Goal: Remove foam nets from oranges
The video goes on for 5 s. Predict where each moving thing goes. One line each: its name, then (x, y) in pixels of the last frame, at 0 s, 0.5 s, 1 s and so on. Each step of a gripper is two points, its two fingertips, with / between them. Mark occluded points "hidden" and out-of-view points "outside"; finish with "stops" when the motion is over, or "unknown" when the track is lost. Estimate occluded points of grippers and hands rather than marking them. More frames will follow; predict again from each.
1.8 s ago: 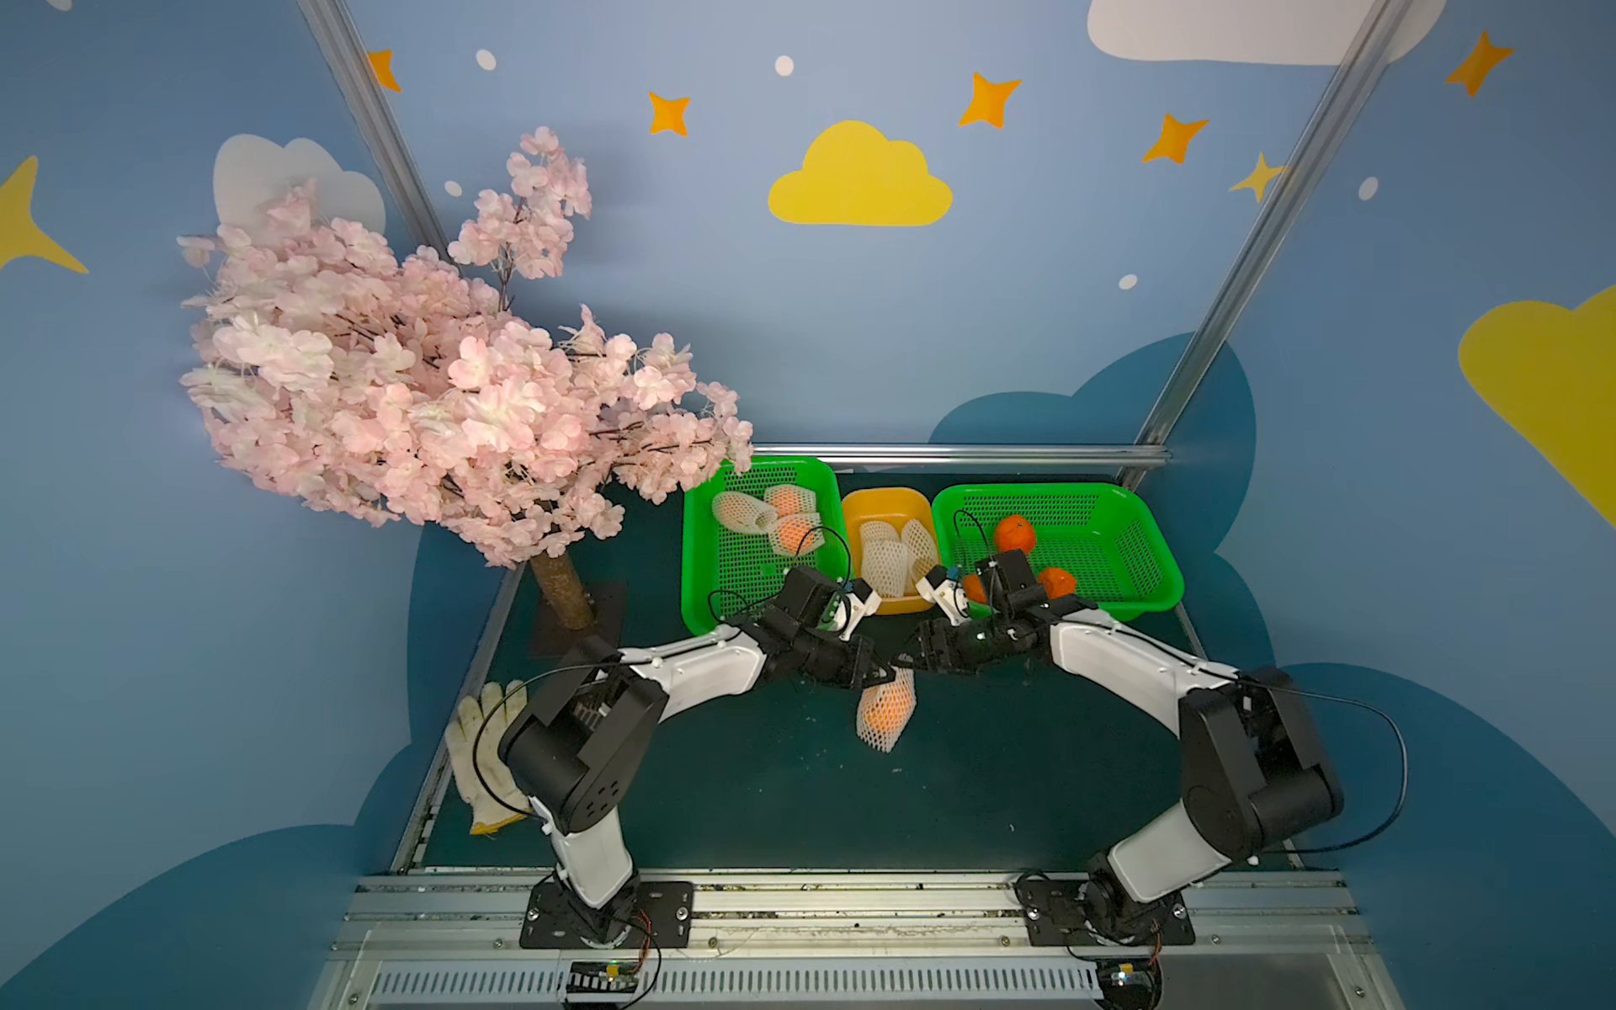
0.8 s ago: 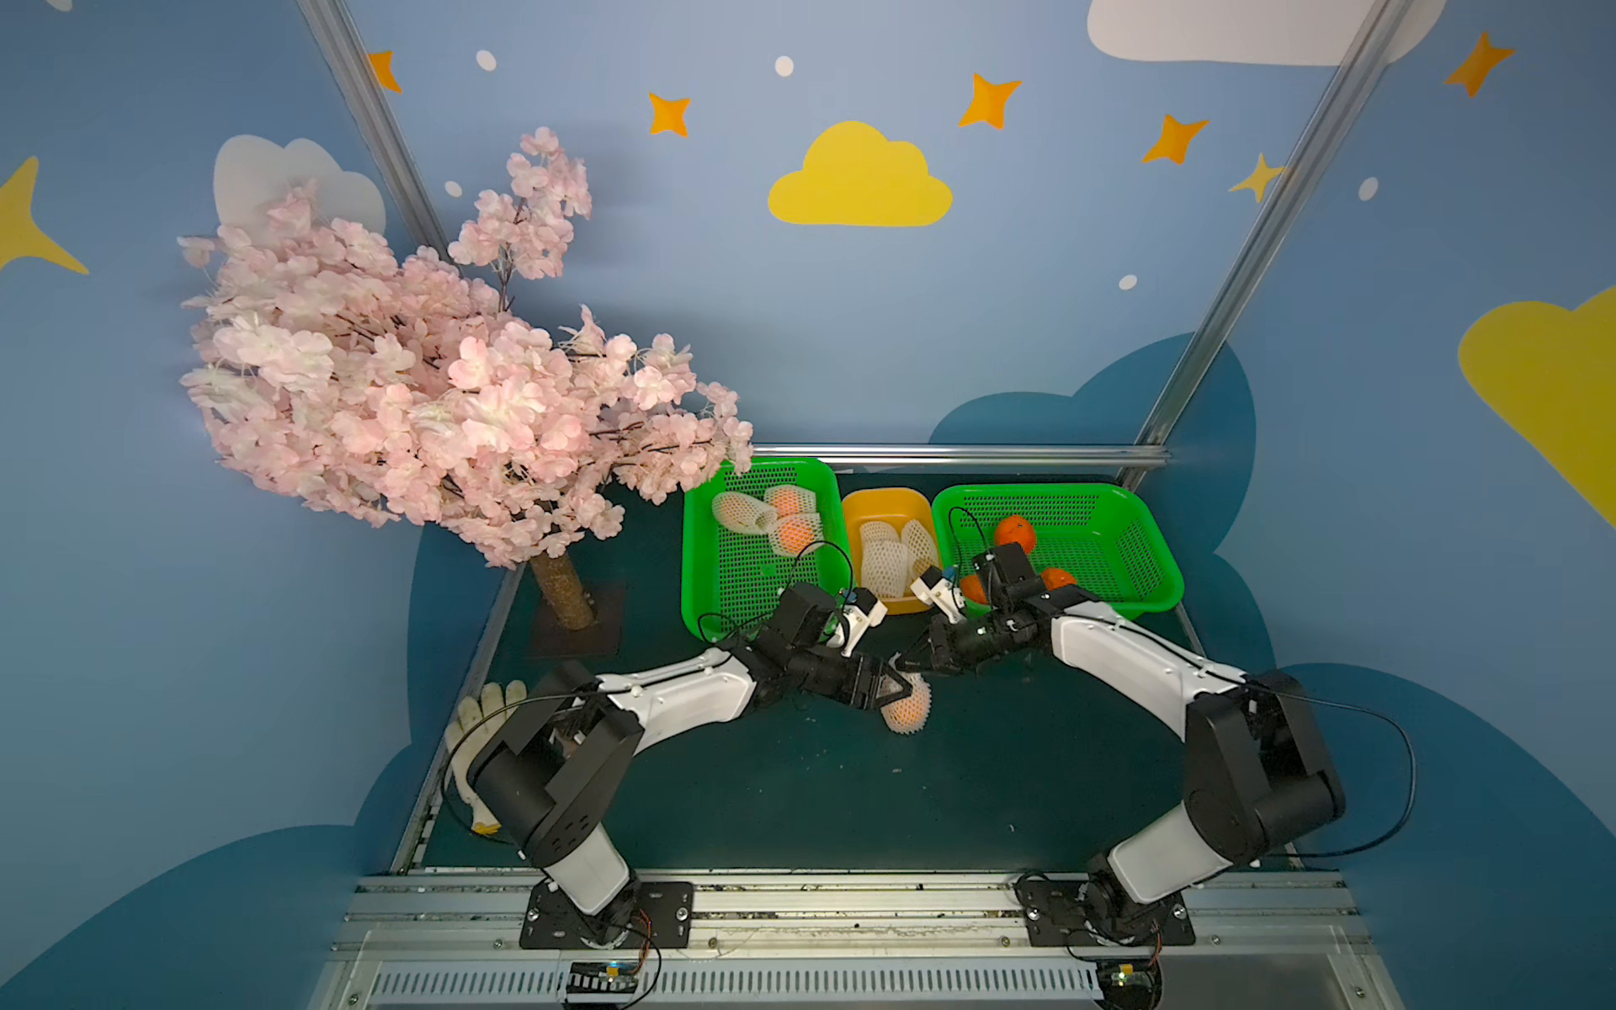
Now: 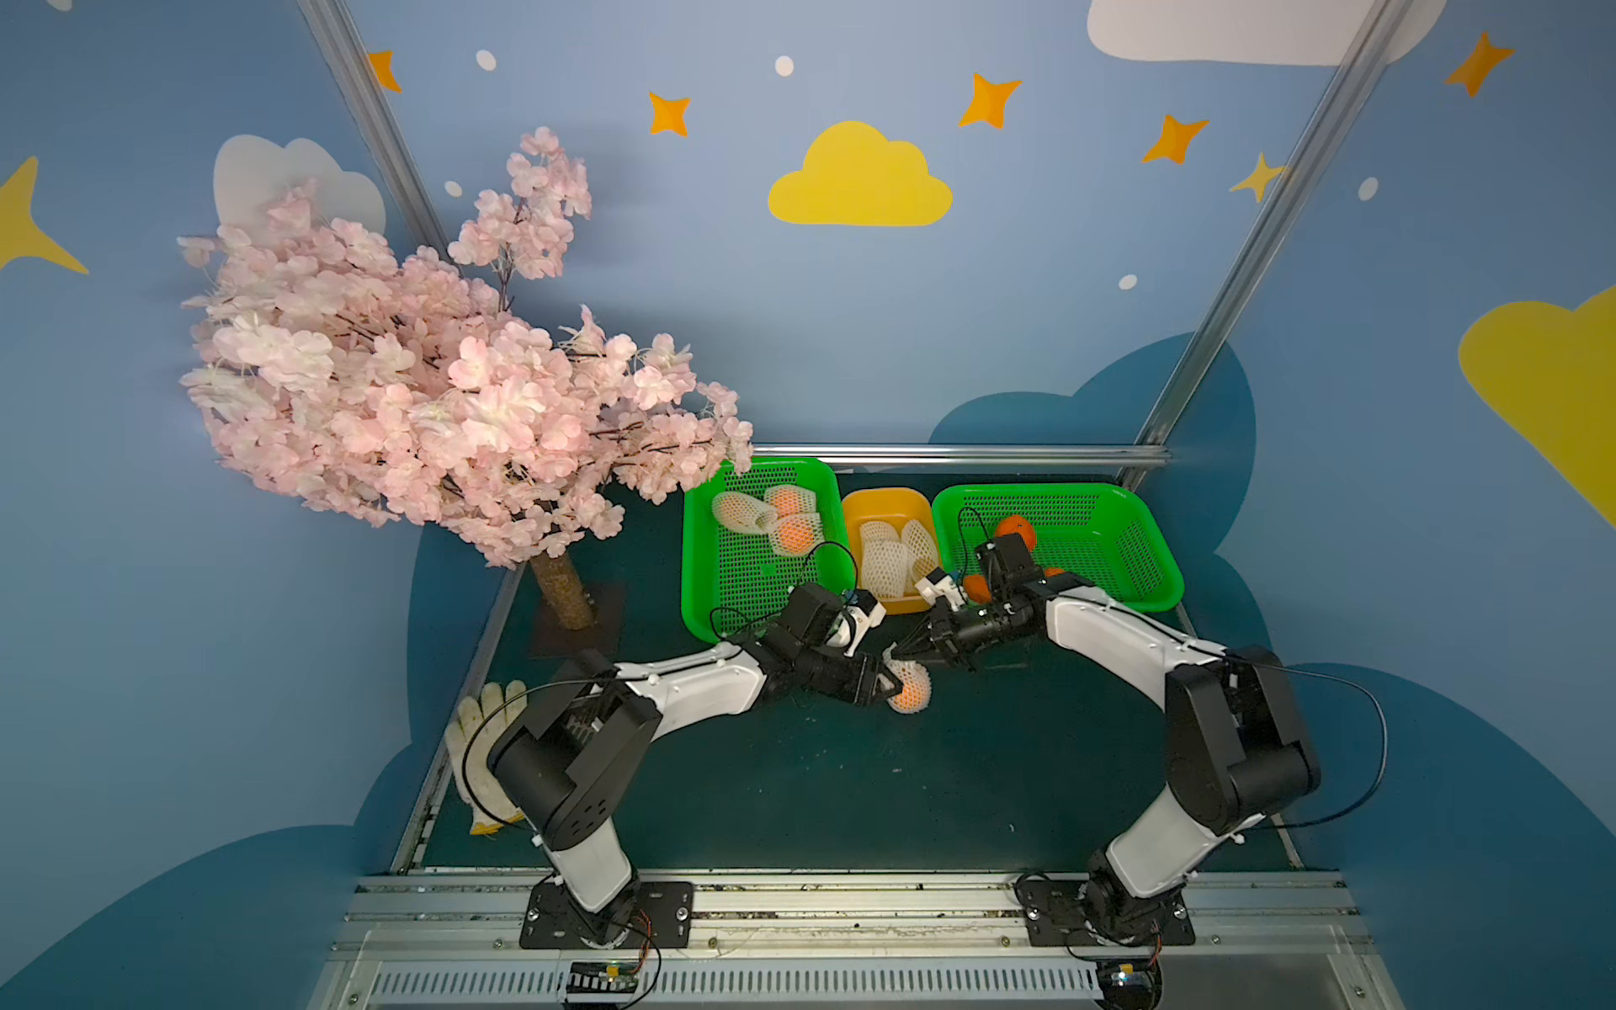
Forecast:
white foam net: (906, 682) (909, 684) (909, 677) (913, 671) (904, 668) (897, 665) (896, 666) (902, 671) (910, 674) (915, 670) (922, 649)
left gripper: (901, 679)/(896, 692) (909, 667)/(904, 677) (912, 659)/(906, 669) (919, 656)/(914, 666) (921, 650)/(914, 663) (913, 643)/(902, 663) (903, 631)/(888, 650) (910, 641)/(896, 656) (909, 651)/(902, 662) (913, 647)/(907, 657) (932, 626)/(924, 636)
right gripper: (891, 651)/(894, 659) (917, 634)/(929, 651) (939, 664)/(960, 682) (923, 668)/(938, 680) (916, 659)/(929, 669) (908, 652)/(922, 662) (908, 666)/(922, 674) (909, 667)/(922, 677) (916, 664)/(930, 673) (943, 654)/(959, 669) (934, 656)/(944, 669)

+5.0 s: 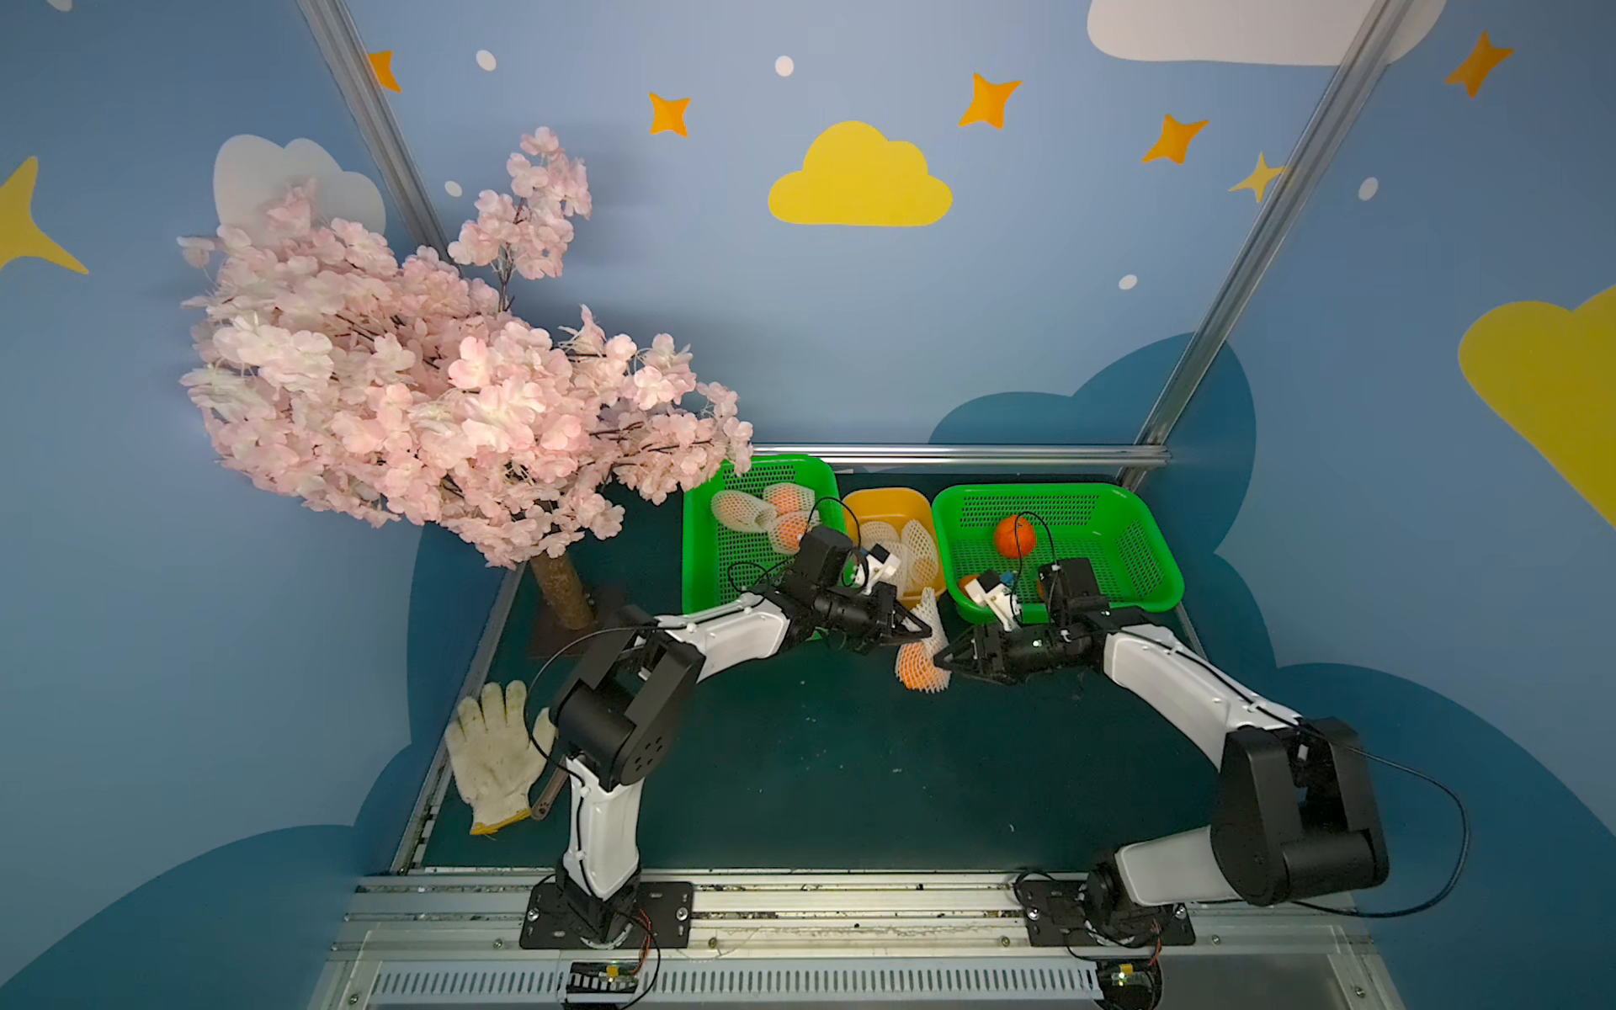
orange: (919, 667) (926, 680) (924, 689) (929, 689) (925, 685) (914, 687) (918, 673) (919, 676) (926, 682) (926, 704) (938, 748)
left gripper: (932, 626)/(924, 636) (933, 641)/(924, 651) (932, 649)/(922, 660) (934, 649)/(926, 659) (939, 642)/(920, 664) (937, 636)/(917, 662) (919, 626)/(901, 652) (919, 635)/(896, 658) (925, 638)/(907, 654) (925, 635)/(904, 647) (905, 599)/(882, 619)
right gripper: (934, 656)/(944, 669) (927, 658)/(939, 669) (922, 659)/(932, 671) (929, 668)/(944, 681) (925, 669)/(940, 682) (927, 662)/(947, 674) (931, 648)/(943, 658) (932, 651)/(940, 661) (930, 653)/(938, 664) (935, 646)/(942, 656) (935, 620)/(942, 630)

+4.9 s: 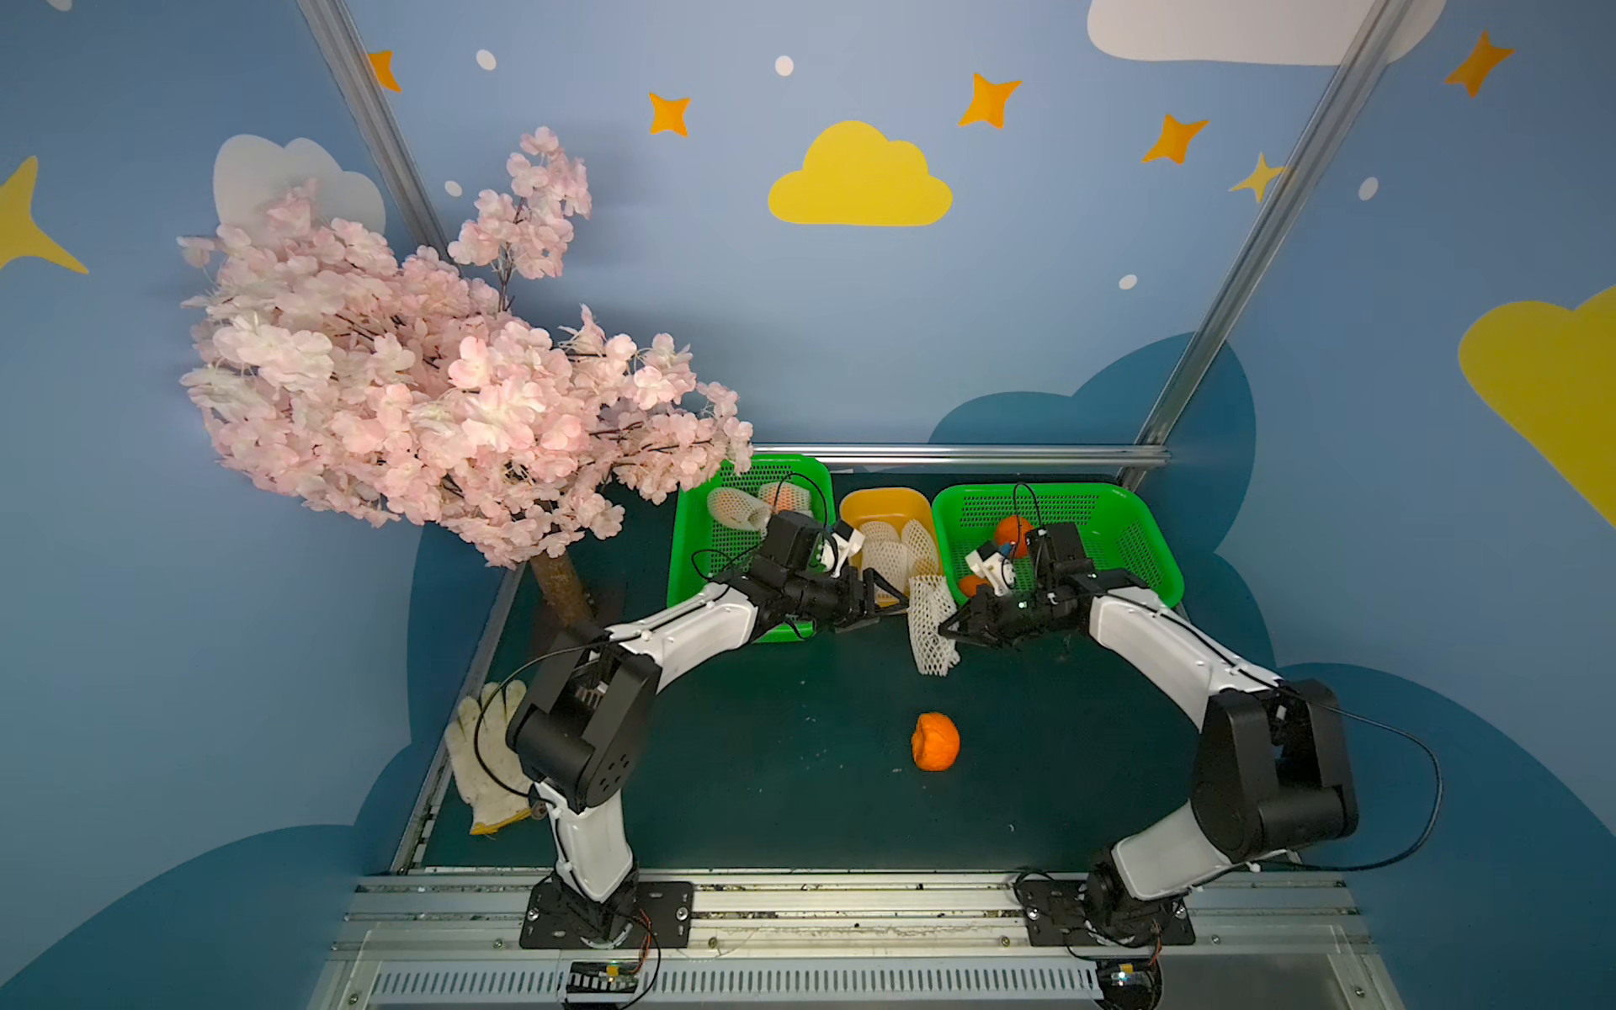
orange: (934, 742) (952, 772) (976, 796) (992, 788) (987, 775) (987, 775) (987, 775) (987, 775) (987, 775) (988, 776) (994, 762)
white foam net: (932, 626) (921, 595) (905, 567) (888, 558) stops
left gripper: (906, 598)/(884, 619) (898, 600)/(873, 620) (887, 603)/(860, 624) (865, 611)/(844, 630) (845, 613)/(831, 631) (849, 609)/(834, 627) (874, 598)/(846, 619) (875, 581)/(848, 597) (870, 567)/(845, 585) (858, 559)/(835, 584) (840, 555)/(817, 591)
right gripper: (937, 626)/(944, 636) (926, 594)/(932, 603) (912, 566)/(917, 573) (896, 558)/(902, 566) (888, 555)/(897, 564) (886, 550)/(904, 560) (890, 528)/(918, 538) (928, 583)/(946, 607) (953, 680)/(984, 700) (963, 766)/(1015, 771) (969, 757)/(1019, 757)

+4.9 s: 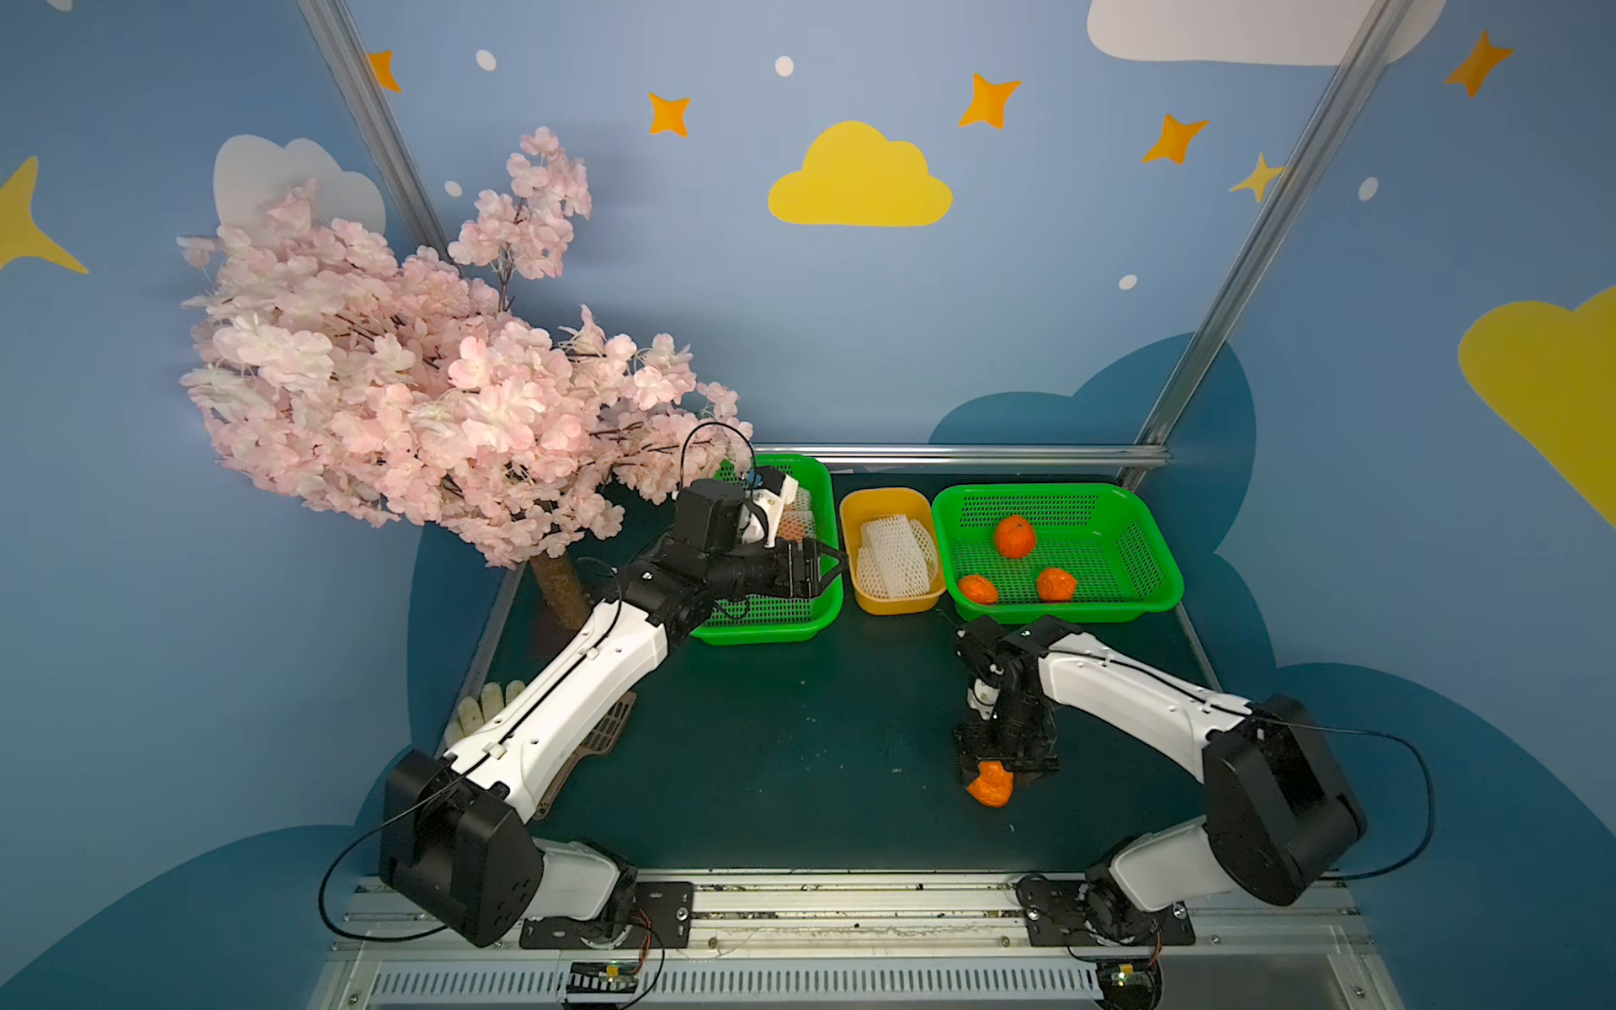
orange: (990, 778) (1010, 701) (1030, 624) (1029, 566) (1020, 578) (1014, 589) (1011, 591) (1010, 591) hidden hidden hidden
left gripper: (843, 555)/(821, 591) (824, 553)/(800, 593) (805, 550)/(780, 596) (806, 555)/(781, 600) (812, 548)/(789, 587) (814, 535)/(788, 567) (805, 529)/(763, 557) stops
right gripper: (965, 773)/(1015, 773) (986, 694)/(1035, 697) (1007, 616)/(1055, 621) (1008, 559)/(1053, 564) (996, 570)/(1043, 574) (980, 576)/(1022, 585) (957, 563)/(976, 584) (940, 575)/(954, 605) (943, 590)/(960, 623) stops

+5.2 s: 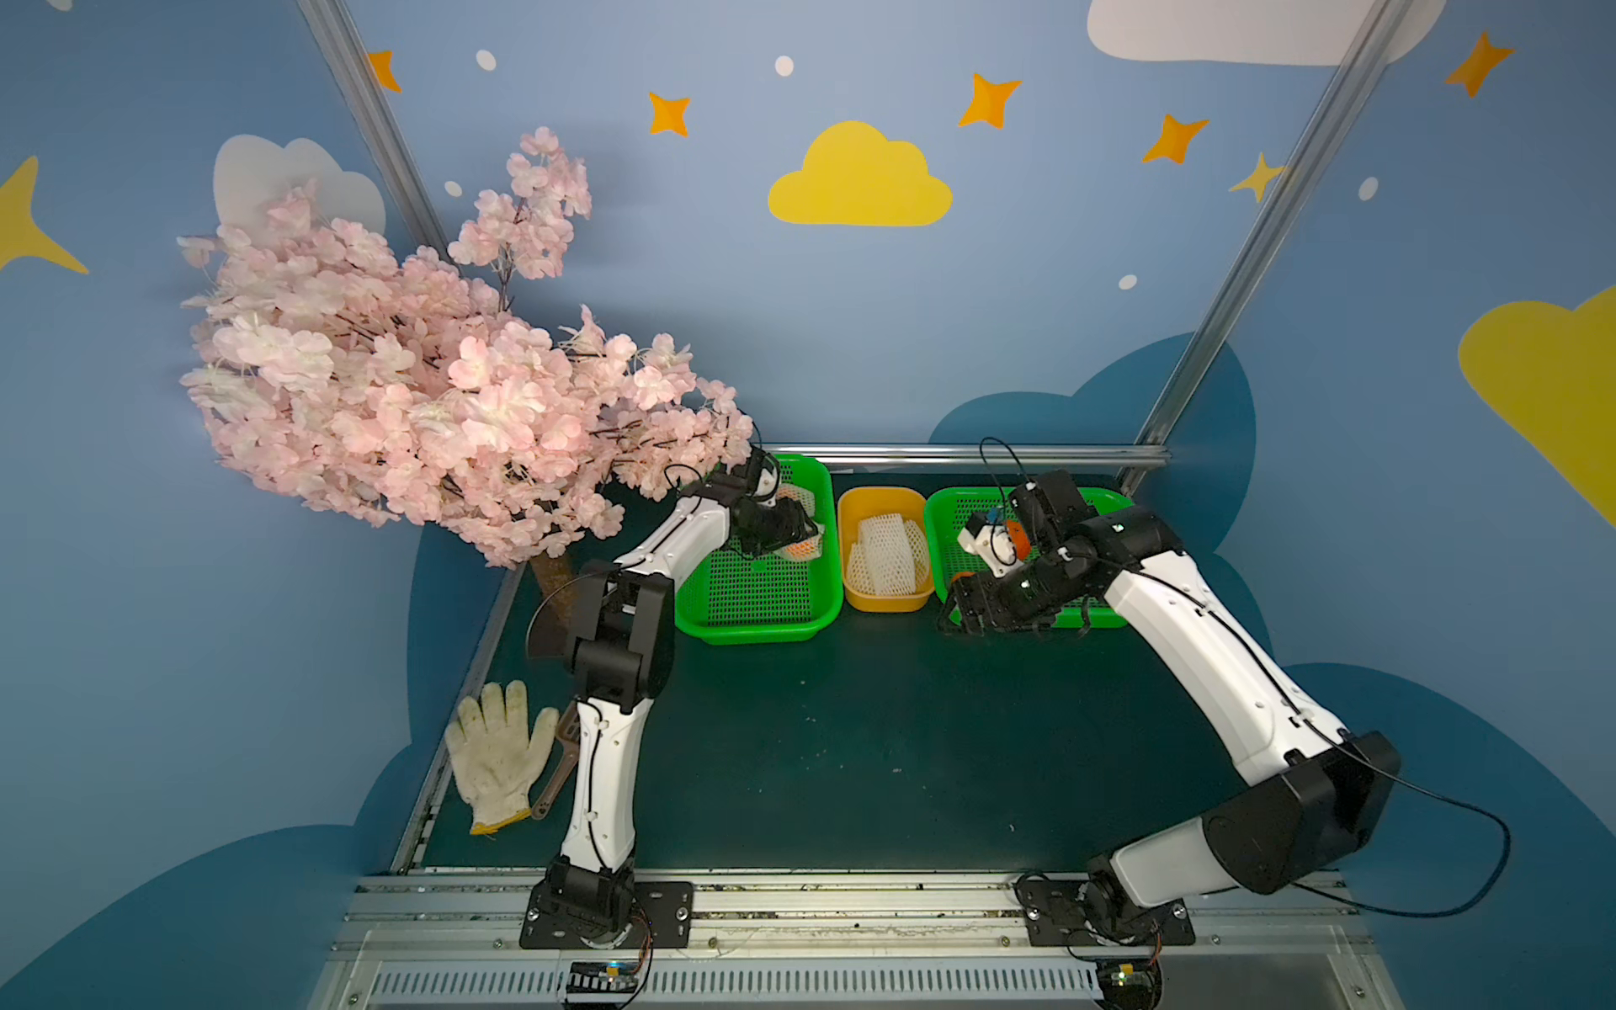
orange: (795, 540) (843, 581) (889, 661) (917, 745) (918, 753) (919, 761) (917, 761) (917, 758) (916, 749) (915, 737) (918, 734)
white foam net: (798, 540) (845, 583) (891, 663) (917, 748) (919, 756) (921, 764) (920, 765) (919, 763) (917, 749) (915, 732) (918, 728)
left gripper: (816, 528)/(775, 553) (864, 573)/(832, 599) (910, 654)/(883, 678) (925, 734)/(902, 756) (902, 733)/(883, 758) (878, 732)/(865, 760) (874, 732)/(861, 760) (874, 730)/(861, 758) (886, 738)/(871, 763) (902, 748)/(883, 770) (918, 748)/(897, 765)
right gripper: (949, 601)/(960, 631) (953, 604)/(967, 631) (953, 628)/(975, 652) (950, 672)/(978, 694) (947, 697)/(974, 720) (943, 722)/(970, 745) (924, 764)/(956, 776) (925, 773)/(942, 781) (922, 756)/(933, 763) (917, 735)/(925, 742) (917, 722)/(924, 729)

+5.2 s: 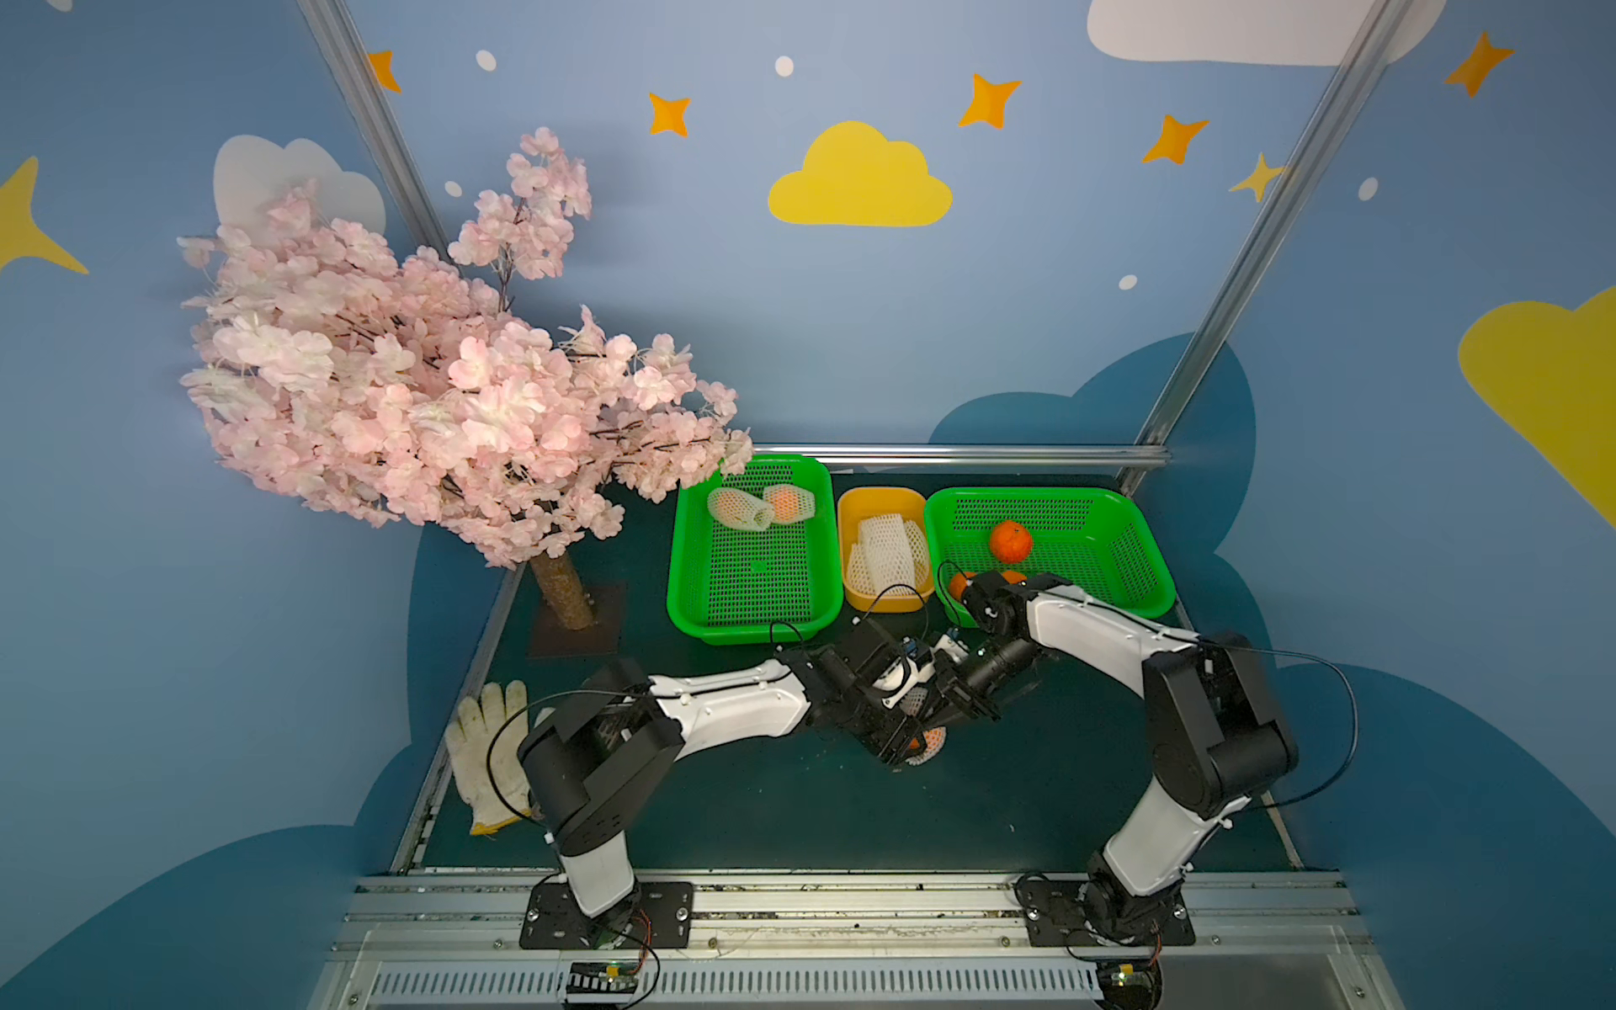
orange: (922, 735) (927, 727) (935, 717) (920, 714) (895, 701) stops
white foam net: (922, 730) (927, 725) (938, 717) (941, 704) (932, 644) (896, 543) (891, 543) (893, 554) stops
left gripper: (924, 745)/(904, 760) (912, 732)/(901, 742) (923, 712)/(913, 719) (935, 699)/(925, 707) (920, 638)/(910, 648) (885, 533)/(878, 554) (881, 539)/(871, 560) (901, 563)/(886, 585) (902, 559)/(887, 584) (903, 542)/(890, 569) (899, 530)/(886, 561)
right gripper: (919, 720)/(927, 727) (924, 715)/(932, 722) (948, 708)/(956, 718) (952, 702)/(962, 712) (946, 662)/(961, 678) (955, 651)/(970, 671) (957, 649)/(972, 669) (955, 655)/(974, 678) (940, 663)/(968, 683) (923, 662)/(957, 688) (909, 659)/(944, 684)

